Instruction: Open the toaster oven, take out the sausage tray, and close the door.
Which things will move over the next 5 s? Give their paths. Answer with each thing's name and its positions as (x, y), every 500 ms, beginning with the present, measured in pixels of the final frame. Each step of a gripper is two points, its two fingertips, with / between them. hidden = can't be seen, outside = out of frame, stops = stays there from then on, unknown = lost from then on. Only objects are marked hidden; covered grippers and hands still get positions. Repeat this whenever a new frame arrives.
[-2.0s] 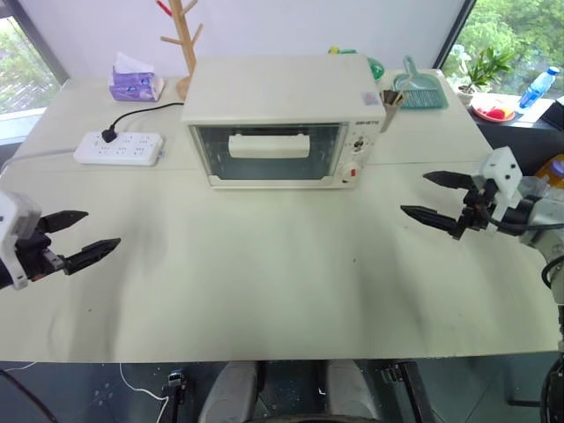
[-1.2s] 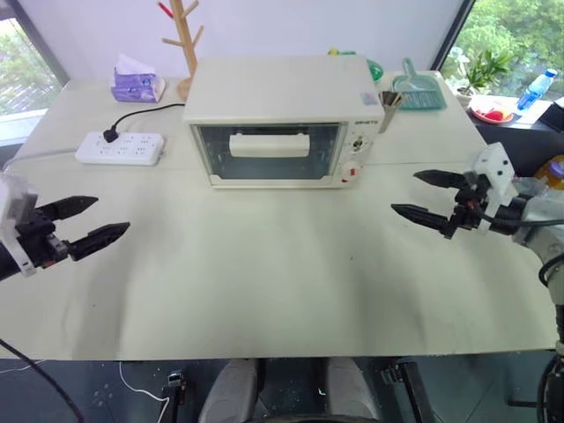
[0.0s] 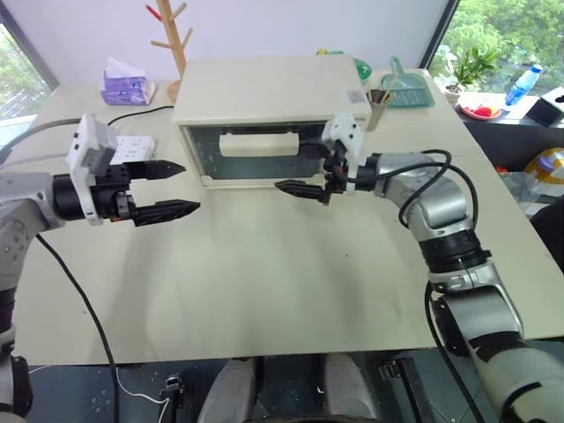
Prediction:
glass toaster oven door: (259, 154) (258, 167) (258, 178) (258, 178) (258, 181) (260, 182) (262, 185) (265, 204) (266, 215) stops
left gripper: (186, 169)/(201, 204) (192, 160)/(205, 190) (211, 151)/(211, 158) (221, 145)/(219, 150) (213, 165)/(211, 169) (221, 169)/(219, 173) (221, 172)/(219, 175) (227, 202)/(225, 204) (234, 218)/(233, 220) (229, 211)/(238, 224) (197, 184)/(213, 203)
right gripper: (284, 148)/(274, 184) (280, 169)/(268, 207) (277, 185)/(264, 223) (276, 186)/(262, 222) (276, 190)/(263, 226) (299, 196)/(282, 234) (331, 217)/(320, 256) (365, 185)/(348, 218) (368, 183)/(348, 212) (368, 183)/(347, 212) (343, 174)/(321, 206)

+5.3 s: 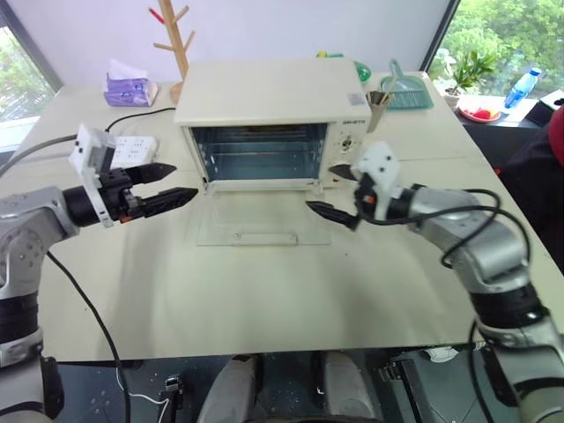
glass toaster oven door: (263, 217) (263, 217) (257, 218) (252, 219) (250, 219) (248, 219) stops
metal baking tray: (262, 131) (260, 131) (252, 132) (245, 132) stops
left gripper: (177, 167)/(198, 190) (188, 158)/(210, 183) (196, 154)/(216, 180) (201, 151)/(219, 178) (199, 149)/(217, 175) (196, 147)/(213, 171) (195, 143)/(211, 167) stops
right gripper: (328, 169)/(305, 202) (287, 154)/(269, 174) (268, 145)/(260, 159) (263, 141)/(260, 153) (261, 138)/(259, 150) (261, 138)/(259, 150) (256, 141)/(256, 150) (250, 140)/(250, 151) (241, 139)/(243, 152) (251, 138)/(251, 150) (254, 139)/(254, 149)

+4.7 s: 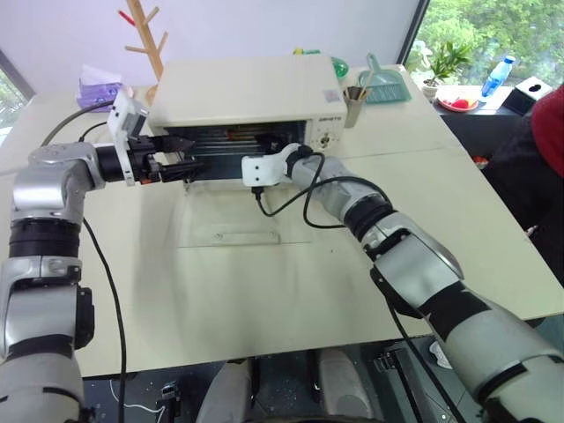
glass toaster oven door: (245, 217) (245, 217) (245, 217) (248, 215) (251, 215) (251, 215) (251, 215) (253, 216) stops
metal baking tray: (241, 133) (241, 133) (241, 137) (245, 146) (248, 152) (248, 175) (257, 189) (261, 210) (253, 231) (255, 231) (252, 234)
red sausage: hidden hidden (255, 123) (259, 130) (264, 135) (262, 158) (266, 165) (265, 181) (256, 197) (261, 205) (262, 222)
left gripper: (196, 143)/(211, 166) (196, 140)/(211, 163) (197, 137)/(212, 160) (201, 137)/(217, 161) (204, 137)/(220, 161) (204, 137)/(219, 163) (184, 154)/(194, 173) (190, 235)/(185, 239) (227, 233)/(219, 241) (236, 237)/(231, 243) (234, 247)/(230, 251)
right gripper: (255, 137)/(254, 150) (254, 140)/(254, 148) (252, 148)/(253, 152) (256, 160)/(257, 164) (261, 167)/(262, 170) (267, 189)/(268, 193) (278, 201)/(279, 204) (285, 218)/(286, 221) (281, 234)/(283, 237) (282, 234)/(284, 238) (288, 230)/(290, 243)

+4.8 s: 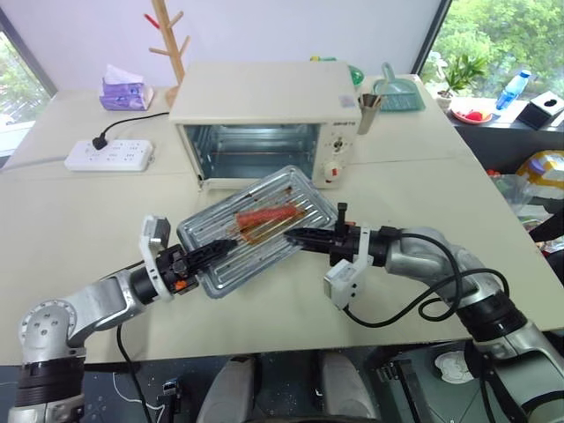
glass toaster oven door: (257, 215) (257, 215) (257, 215) (257, 215) (258, 214) (259, 166) (258, 155) (260, 154) (263, 154) (260, 154) (258, 154)
metal baking tray: (257, 230) (243, 241) (194, 246) (114, 241) (80, 245) (90, 244) (157, 258) (224, 263) (257, 251) stops
red sausage: (267, 216) (255, 231) (207, 235) (131, 232) (100, 234) (110, 235) (182, 259) (248, 274) (277, 268) (289, 265) (292, 260)
left gripper: (238, 242)/(234, 246) (227, 254)/(224, 258) (186, 262)/(183, 266) (116, 263)/(114, 268) (86, 265)/(85, 271) (95, 264)/(94, 269) (151, 275)/(148, 279) (206, 274)/(203, 278) (236, 254)/(233, 256) (228, 246)/(225, 249) (187, 256)/(182, 260)
right gripper: (284, 233)/(286, 239) (294, 227)/(296, 249) (322, 214)/(320, 244) (335, 222)/(333, 234) (317, 229)/(316, 237) (316, 191)/(313, 199) (340, 215)/(335, 244) (367, 247)/(359, 291) (384, 257)/(368, 297) (385, 251)/(365, 290) (382, 244)/(363, 282)

